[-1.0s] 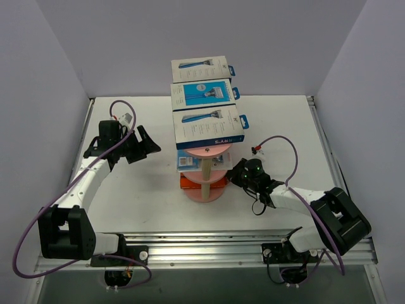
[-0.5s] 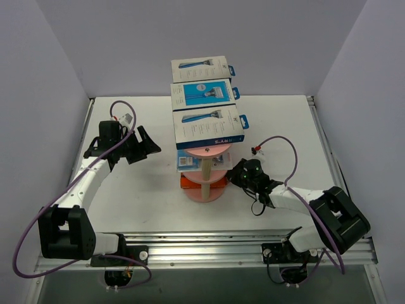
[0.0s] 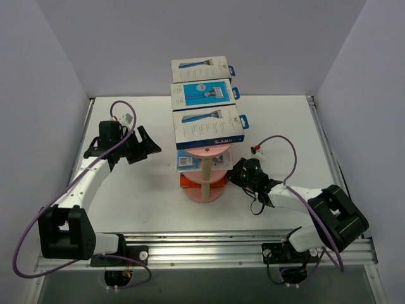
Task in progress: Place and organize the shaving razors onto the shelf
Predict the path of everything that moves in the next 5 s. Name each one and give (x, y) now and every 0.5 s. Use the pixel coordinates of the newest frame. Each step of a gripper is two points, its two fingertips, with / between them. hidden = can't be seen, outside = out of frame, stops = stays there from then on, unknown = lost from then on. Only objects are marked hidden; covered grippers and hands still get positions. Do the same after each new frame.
robot's left gripper: (147, 156)/(160, 149) (147, 156)/(160, 149) (147, 156)/(160, 149) (147, 156)/(160, 149) (147, 156)/(160, 149) (146, 156)/(160, 149) (139, 152)/(157, 146) (127, 155)/(148, 151) (126, 156)/(146, 152) (124, 156)/(145, 153) (122, 157)/(143, 153)
robot's right gripper: (225, 172)/(227, 173) (225, 171)/(226, 172) (225, 171)/(229, 173) (227, 169)/(232, 171) (233, 165)/(240, 169) (249, 151)/(260, 157) (263, 133)/(278, 141) (267, 126)/(285, 133) (264, 134)/(282, 141) stops

